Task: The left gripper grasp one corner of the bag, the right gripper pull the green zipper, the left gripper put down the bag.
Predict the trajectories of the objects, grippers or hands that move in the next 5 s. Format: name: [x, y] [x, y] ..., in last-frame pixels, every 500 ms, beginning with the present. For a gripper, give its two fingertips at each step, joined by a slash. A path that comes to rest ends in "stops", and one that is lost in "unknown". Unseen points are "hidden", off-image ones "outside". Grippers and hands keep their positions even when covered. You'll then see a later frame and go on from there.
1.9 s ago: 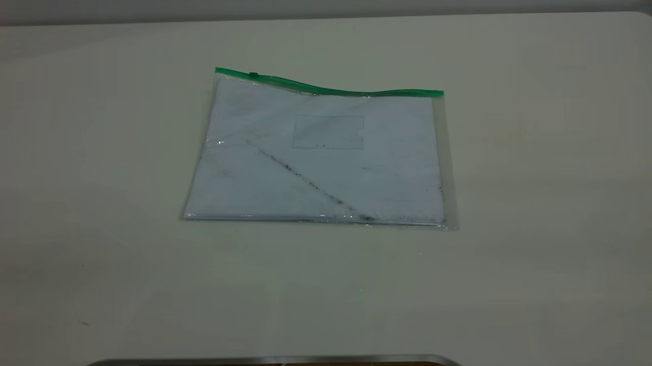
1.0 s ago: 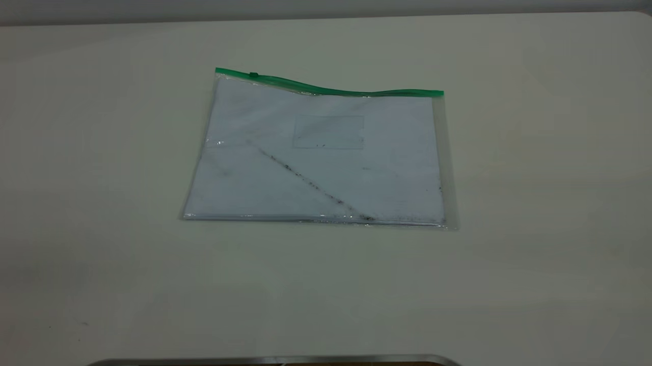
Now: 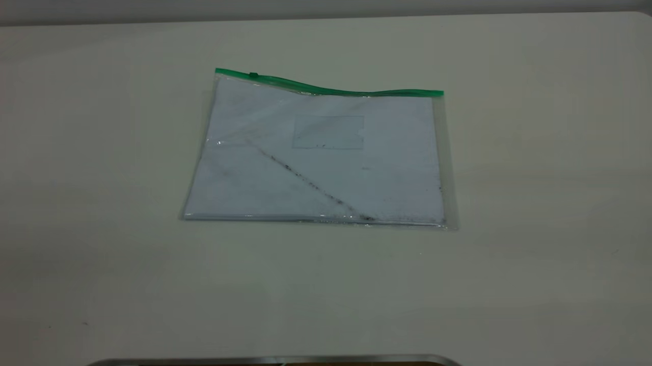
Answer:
clear document bag with green zipper: [321, 155] [321, 155] [321, 155] [321, 155] [321, 155] [320, 154] [317, 151] [313, 149] [310, 156] [306, 165] [303, 174]
robot's left gripper: outside outside outside [59, 28]/[102, 23] [180, 75]/[204, 66] [241, 94]/[264, 87] [242, 111]/[258, 106] [246, 100]/[248, 100] [260, 89]/[260, 91] [275, 92]/[275, 94] [287, 71]/[286, 74]
robot's right gripper: outside outside outside [359, 24]/[387, 22] [317, 28]/[345, 27] [317, 29]/[346, 29] [318, 30]/[346, 28] [323, 28]/[351, 25] [343, 16]/[371, 3] [339, 51]/[362, 38] [334, 53]/[352, 44]

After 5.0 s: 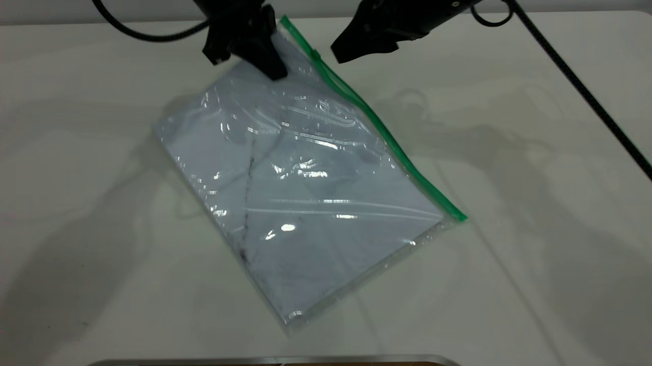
clear document bag with green zipper: [303, 174] [303, 172] [303, 172] [303, 172] [303, 172] [303, 172] [303, 172] [303, 172] [303, 172] [302, 168] [288, 126]
robot's left gripper: [287, 71]/[286, 74] [290, 62]/[289, 65] [290, 63]/[289, 65] [290, 63]/[289, 66] [290, 63]/[289, 66] [290, 63]/[289, 65] [290, 63]/[289, 65] [290, 63]/[289, 65] [290, 63]/[289, 66] [289, 58]/[288, 60] [282, 4]/[282, 7]
robot's right gripper: [334, 53]/[352, 44] [327, 56]/[345, 49] [319, 46]/[337, 42] [322, 55]/[339, 49] [323, 46]/[340, 42] [316, 52]/[335, 48] [312, 43]/[330, 40] [305, 57]/[325, 51] [311, 59]/[314, 58] [321, 62]/[323, 61] [359, 68]/[360, 68]

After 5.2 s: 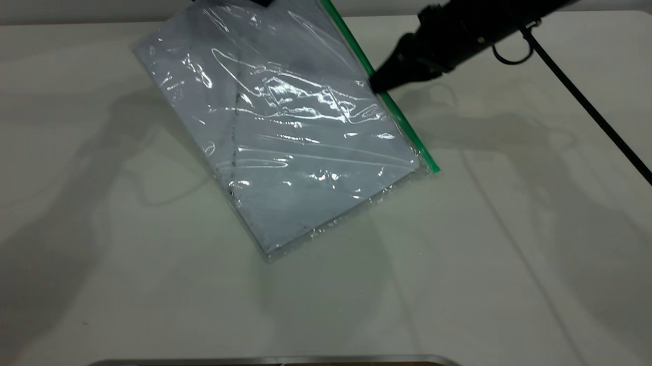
clear document bag with green zipper: [282, 110] [284, 101] [283, 100] [282, 98] [312, 133] [339, 163] [343, 167] stops
robot's left gripper: outside outside outside outside [287, 35]/[289, 36] [275, 43]/[291, 42] outside outside outside outside outside
robot's right gripper: [377, 87]/[379, 87] [422, 141]/[423, 140] [433, 156]/[434, 155] [441, 167]/[446, 165] [411, 21]/[417, 24] outside outside outside outside outside outside

